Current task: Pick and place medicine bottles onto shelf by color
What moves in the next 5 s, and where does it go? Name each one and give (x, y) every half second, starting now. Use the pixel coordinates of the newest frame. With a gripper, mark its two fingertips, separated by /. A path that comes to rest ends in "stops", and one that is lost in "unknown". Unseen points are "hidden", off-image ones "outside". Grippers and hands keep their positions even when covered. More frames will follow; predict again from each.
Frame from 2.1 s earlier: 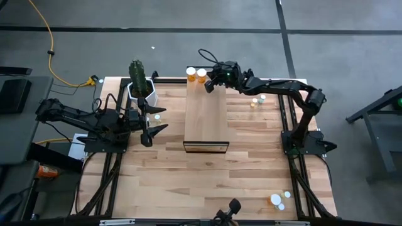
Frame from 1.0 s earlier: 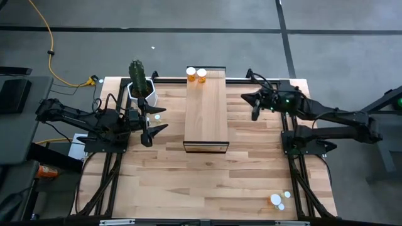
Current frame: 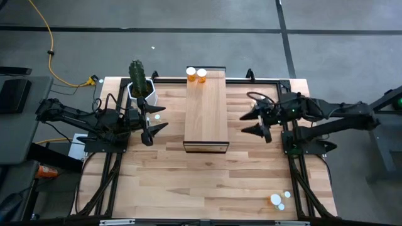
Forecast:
orange pill bottle: (274, 200) hidden hidden hidden hidden hidden hidden hidden hidden (231, 160) (227, 94)
robot's right gripper: (241, 131)/(240, 121) (269, 153)/(278, 146) (273, 188)/(284, 182) (271, 200)/(282, 194) (271, 202)/(282, 196) (270, 202)/(280, 195) (272, 203)/(282, 196) (274, 202)/(281, 197) (265, 197)/(270, 191) (235, 159)/(238, 150) (230, 95)/(235, 88)

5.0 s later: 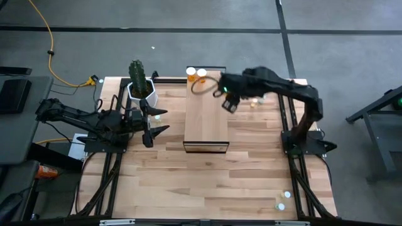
orange pill bottle: (227, 94) (220, 92) (212, 90) (201, 108) (191, 122) (189, 121) (191, 120) hidden (212, 70) stops
robot's left gripper: (168, 112)/(170, 126) (173, 113)/(176, 127) (174, 113)/(177, 127) (176, 108)/(180, 116) (185, 115)/(185, 115) (186, 117)/(186, 117) (188, 118)/(188, 118) (184, 113)/(184, 113) (172, 114)/(172, 114) stops
robot's right gripper: (230, 95)/(235, 88) (219, 87)/(222, 79) (216, 95)/(219, 87) (202, 120)/(202, 112) (197, 124)/(197, 115) (195, 124)/(195, 114) (194, 122)/(194, 113) (196, 115)/(196, 106) (212, 75)/(215, 68) stops

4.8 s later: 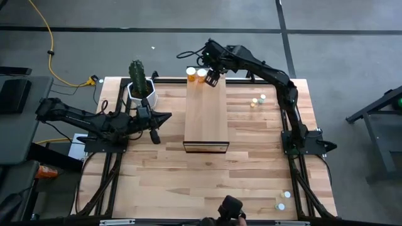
robot's left gripper: (172, 114)/(172, 114) (172, 114)/(172, 114) (172, 114)/(172, 114) (172, 114)/(172, 114) (172, 114)/(172, 114) (172, 114)/(172, 114) (171, 118)/(171, 118) (169, 118)/(169, 118) (170, 115)/(170, 115) (170, 109)/(171, 111) (169, 103)/(172, 109)
robot's right gripper: (212, 74)/(216, 67) (210, 75)/(214, 68) (211, 76)/(215, 70) (210, 77)/(215, 70) (210, 79)/(215, 70) (214, 72)/(219, 62) (228, 89)/(233, 78) (231, 116)/(234, 105) (230, 119)/(233, 107) (232, 116)/(235, 103) (250, 92)/(261, 88)

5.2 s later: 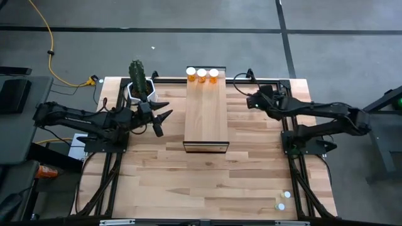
robot's right gripper: (256, 94)/(267, 91) (258, 96)/(269, 95) (260, 97)/(269, 96) (261, 97)/(266, 96) (262, 93)/(266, 93) (234, 86)/(238, 83) (197, 95)/(199, 91) (189, 88)/(191, 84) (190, 84)/(192, 80) stops

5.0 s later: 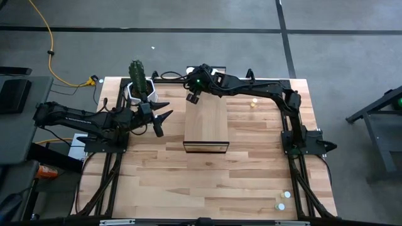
robot's left gripper: (170, 103)/(173, 110) (170, 103)/(173, 110) (170, 103)/(173, 110) (170, 103)/(173, 110) (170, 103)/(173, 110) (170, 104)/(173, 111) (170, 104)/(173, 111) (170, 105)/(173, 111) (149, 111)/(157, 118) (142, 116)/(149, 123) (145, 117)/(151, 125)
robot's right gripper: (189, 84)/(191, 80) (189, 83)/(191, 79) (189, 84)/(191, 79) (189, 84)/(192, 77) (190, 84)/(193, 76) (211, 88)/(214, 79) (227, 107)/(230, 99) stops

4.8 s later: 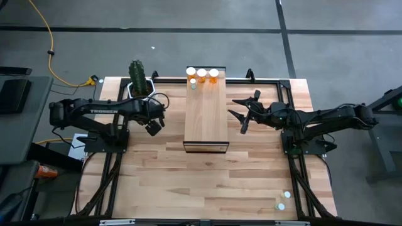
robot's left gripper: (144, 117)/(151, 124) (144, 117)/(150, 124) (145, 117)/(148, 121) (143, 114)/(146, 117) (157, 93)/(160, 97) (192, 86)/(194, 91) (202, 82)/(202, 87) stops

